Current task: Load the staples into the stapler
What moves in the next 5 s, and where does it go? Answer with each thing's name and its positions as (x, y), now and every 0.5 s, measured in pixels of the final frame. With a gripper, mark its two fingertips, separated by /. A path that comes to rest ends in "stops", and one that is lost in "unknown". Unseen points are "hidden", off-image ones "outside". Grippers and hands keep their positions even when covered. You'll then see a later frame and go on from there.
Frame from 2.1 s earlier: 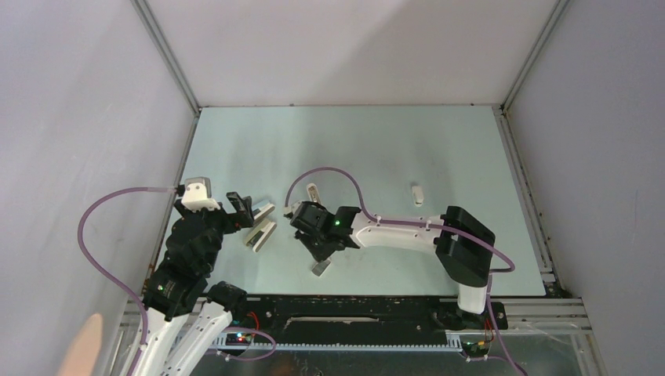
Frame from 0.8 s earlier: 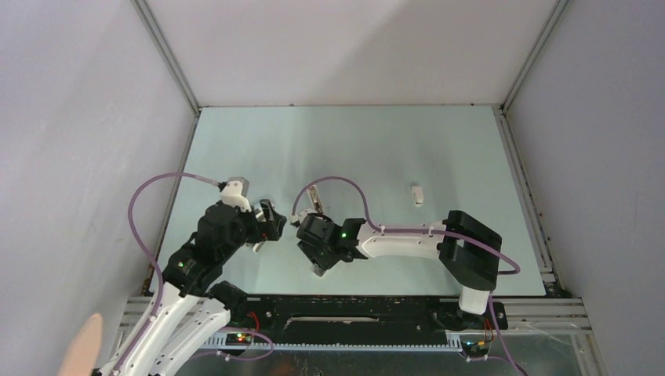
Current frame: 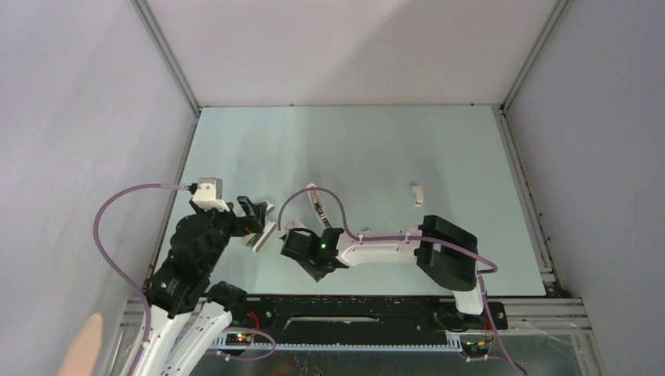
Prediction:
robot's right gripper: (317, 272)/(322, 266) (315, 273)/(323, 264) (313, 273)/(322, 263) (317, 271)/(322, 265) (318, 271)/(324, 262) (324, 270)/(331, 261) (321, 263)/(327, 256) (320, 274)/(328, 262) (325, 269)/(329, 263) (322, 269)/(329, 258) (322, 262)/(329, 253)

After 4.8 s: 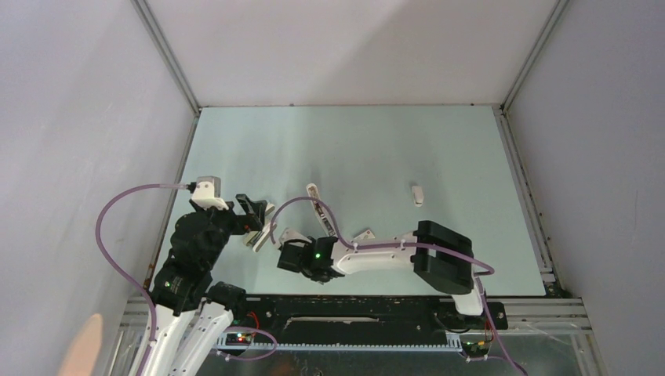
robot's right gripper: (323, 269)/(330, 258) (322, 257)/(327, 251) (325, 264)/(328, 260) (326, 261)/(329, 259) (323, 260)/(326, 257) (328, 262)/(331, 260) (331, 251)/(333, 249) (362, 253)/(365, 252) (361, 258)/(369, 254) (365, 256)/(374, 252) (362, 260)/(370, 256)

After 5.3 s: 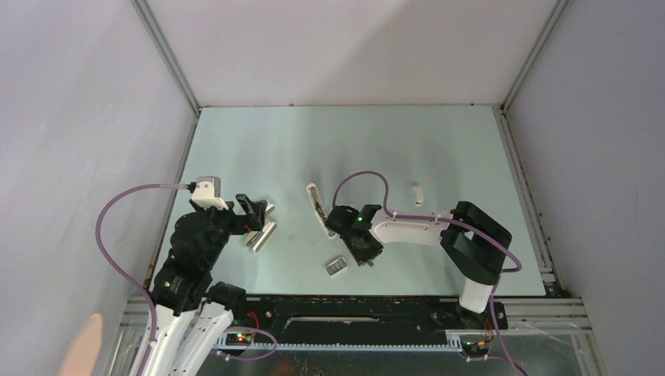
robot's right gripper: (364, 261)/(371, 258) (365, 261)/(368, 259) (358, 248)/(360, 247) (335, 224)/(337, 223) (323, 219)/(326, 218) (323, 216)/(325, 214) (324, 217)/(326, 216) (324, 218)/(326, 216) (326, 221)/(328, 220) (320, 220)/(329, 215) (324, 213)/(333, 208)

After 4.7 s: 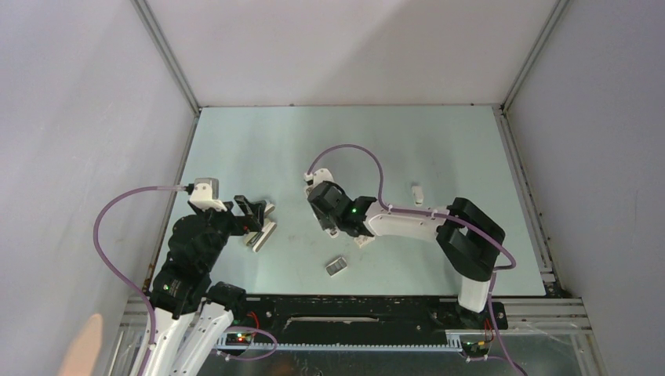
robot's left gripper: (234, 202)/(264, 201) (235, 202)/(264, 201) (258, 204)/(284, 200) (280, 197)/(303, 190) (292, 185)/(310, 177) (308, 183)/(315, 180) (319, 205)/(327, 202) (283, 192)/(304, 187) (225, 193)/(257, 192) (228, 199)/(260, 201) (228, 199)/(261, 201)
robot's right gripper: (323, 216)/(331, 211) (326, 216)/(334, 211) (324, 221)/(337, 214) (325, 228)/(336, 221) (330, 228)/(334, 226) (331, 227)/(333, 225) (331, 227)/(335, 224) (331, 233)/(347, 222) (324, 221)/(342, 211) (328, 226)/(336, 220) (331, 228)/(337, 223)

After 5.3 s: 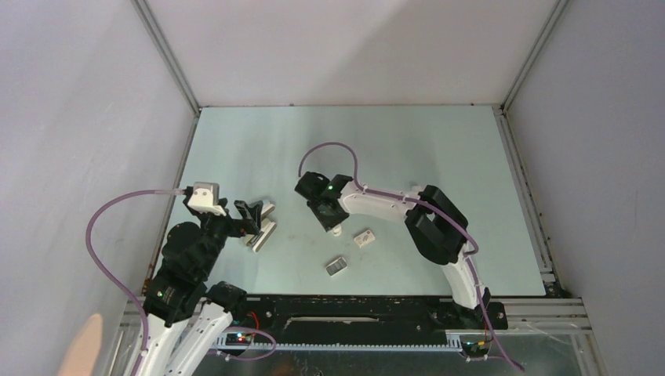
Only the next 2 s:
long white stapler: (328, 219) (391, 191) stops
robot's left gripper: (228, 199)/(260, 201) (228, 199)/(260, 201) (225, 199)/(257, 200) (185, 206)/(221, 202) (154, 225)/(190, 214)
robot's right gripper: (333, 225)/(339, 221) (389, 199)/(397, 197) (386, 189)/(409, 185) (445, 171)/(482, 176) (496, 204)/(533, 216)

